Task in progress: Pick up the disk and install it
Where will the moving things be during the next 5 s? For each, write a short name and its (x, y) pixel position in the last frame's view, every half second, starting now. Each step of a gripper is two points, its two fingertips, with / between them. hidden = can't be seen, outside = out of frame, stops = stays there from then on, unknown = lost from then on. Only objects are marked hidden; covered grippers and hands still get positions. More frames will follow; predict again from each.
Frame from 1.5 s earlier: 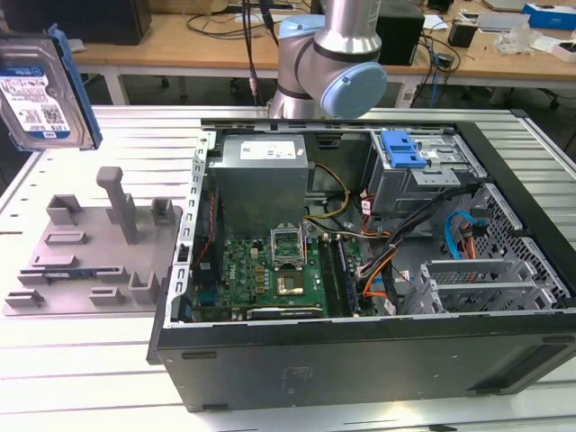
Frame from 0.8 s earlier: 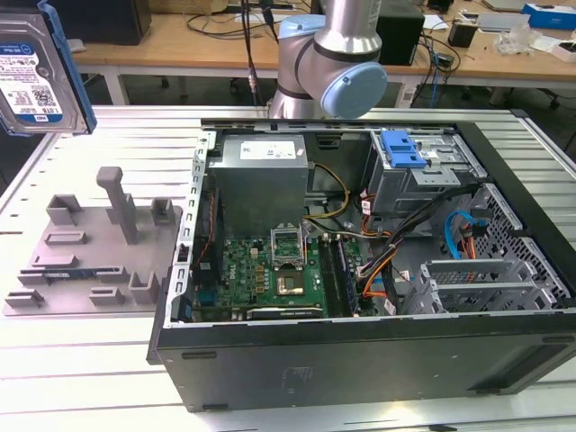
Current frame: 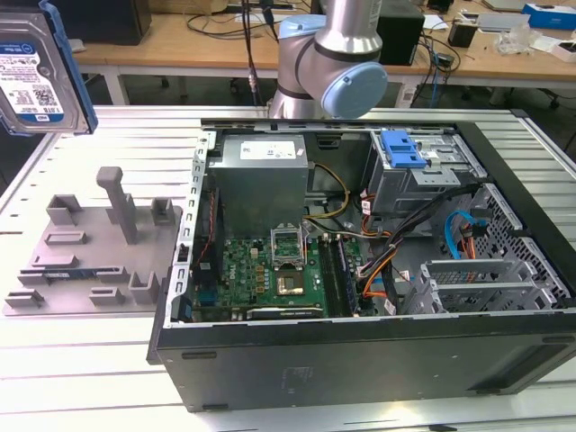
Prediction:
hard disk in blue caddy: (38, 74) (57, 75) (77, 77) (97, 78) (123, 82) (150, 86) (169, 91) (189, 96) (208, 103) (226, 110) (245, 116)
gripper: outside (4, 38)/outside (41, 39)/(30, 49) (66, 42)/(57, 52) (87, 45)/(78, 55) (114, 48)/(107, 60) (134, 52)/(127, 63) (153, 56)/(148, 68) (168, 62)/(163, 74) (189, 68)/(186, 81) (205, 72)/(202, 86)

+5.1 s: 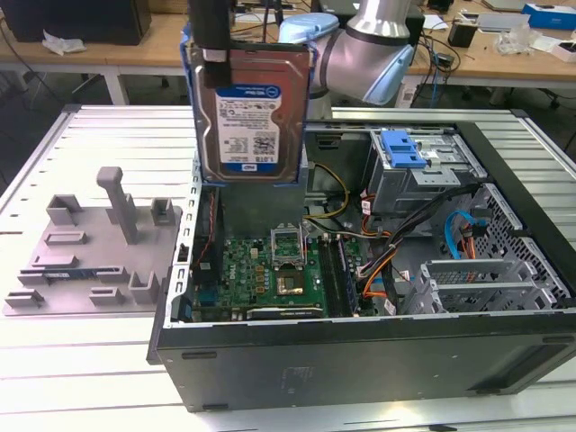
hard disk in blue caddy: (249, 117) (274, 123) (299, 128) (324, 134) (349, 140) (372, 146) (390, 150) (407, 153) stops
gripper: (211, 74)/(209, 88) (231, 79)/(230, 94) (259, 85)/(260, 100) (287, 89)/(289, 104) (315, 93)/(319, 109) (338, 98)/(344, 114) (363, 103)/(370, 120) (373, 104)/(381, 122) stops

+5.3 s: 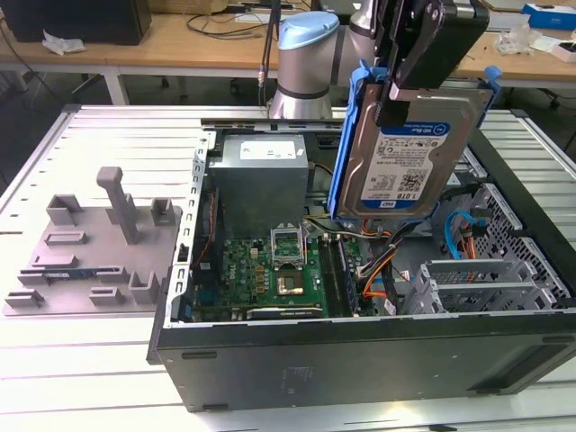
hard disk in blue caddy: (408, 153) (415, 159) (422, 166) (428, 172) (442, 176) (460, 181) (478, 184) (495, 187) (511, 189) (532, 190) (536, 192)
gripper: (374, 104)/(382, 122) (377, 108)/(385, 127) (385, 115)/(394, 135) (394, 121)/(403, 142) (412, 126)/(423, 147) (429, 130)/(442, 152) (446, 134)/(459, 156) (470, 136)/(485, 158) (490, 137)/(506, 159) (510, 138)/(528, 160) (518, 140)/(535, 161)

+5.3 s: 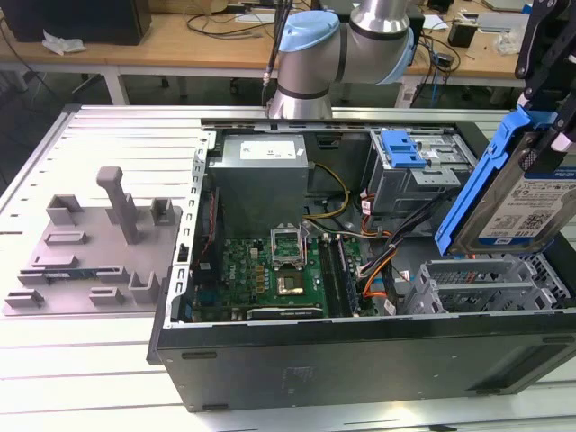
hard disk in blue caddy: (539, 193) (539, 194) (538, 195) (538, 195) (538, 196) (537, 198) (538, 200) (538, 203) (537, 205) stops
gripper: (517, 141)/(535, 163) (516, 143)/(534, 165) (516, 144)/(534, 166) (516, 144)/(534, 166) (516, 145)/(534, 167) (516, 146)/(533, 168) (516, 148)/(533, 170) (517, 152)/(535, 175) (516, 155)/(533, 177) (514, 157)/(532, 179) (513, 159)/(531, 181)

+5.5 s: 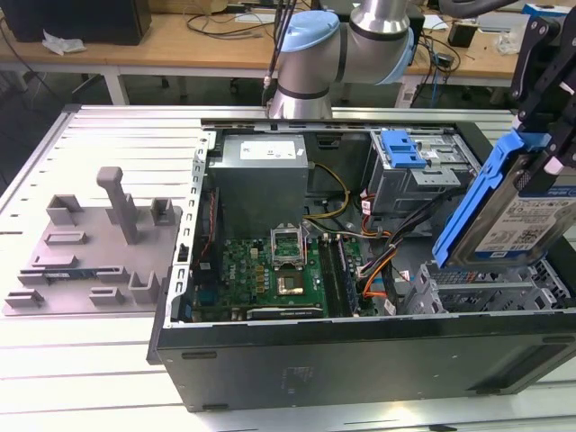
hard disk in blue caddy: (535, 211) (533, 212) (532, 214) (532, 217) (532, 219) (531, 222) (529, 224) (527, 227) (525, 230) (523, 233) (520, 238)
gripper: (512, 161)/(529, 184) (510, 164)/(527, 186) (509, 166)/(526, 189) (508, 168)/(525, 191) (510, 172)/(526, 195) (508, 175)/(525, 198) (507, 178)/(523, 201) (505, 181)/(521, 203) (503, 184)/(519, 207) (501, 188)/(516, 211) (498, 193)/(513, 216)

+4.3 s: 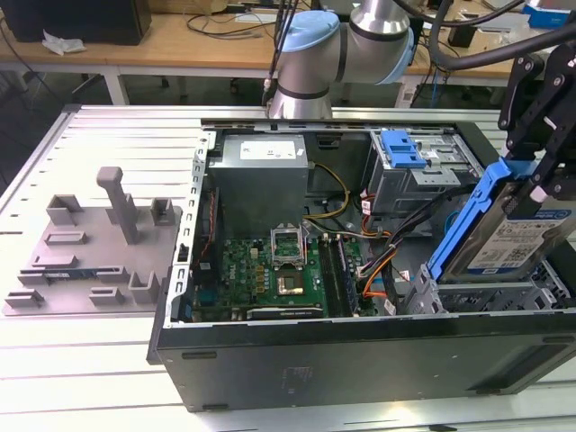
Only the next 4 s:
hard disk in blue caddy: (525, 231) (521, 236) (519, 239) (517, 242) (514, 246) (512, 249) (510, 252) (479, 281) (464, 295)
gripper: (502, 186)/(517, 209) (499, 190)/(514, 213) (497, 195)/(512, 218) (495, 199)/(509, 221) (492, 203)/(507, 226) (491, 207)/(505, 230) (489, 211)/(503, 234) (485, 215)/(502, 244) (485, 216)/(502, 245)

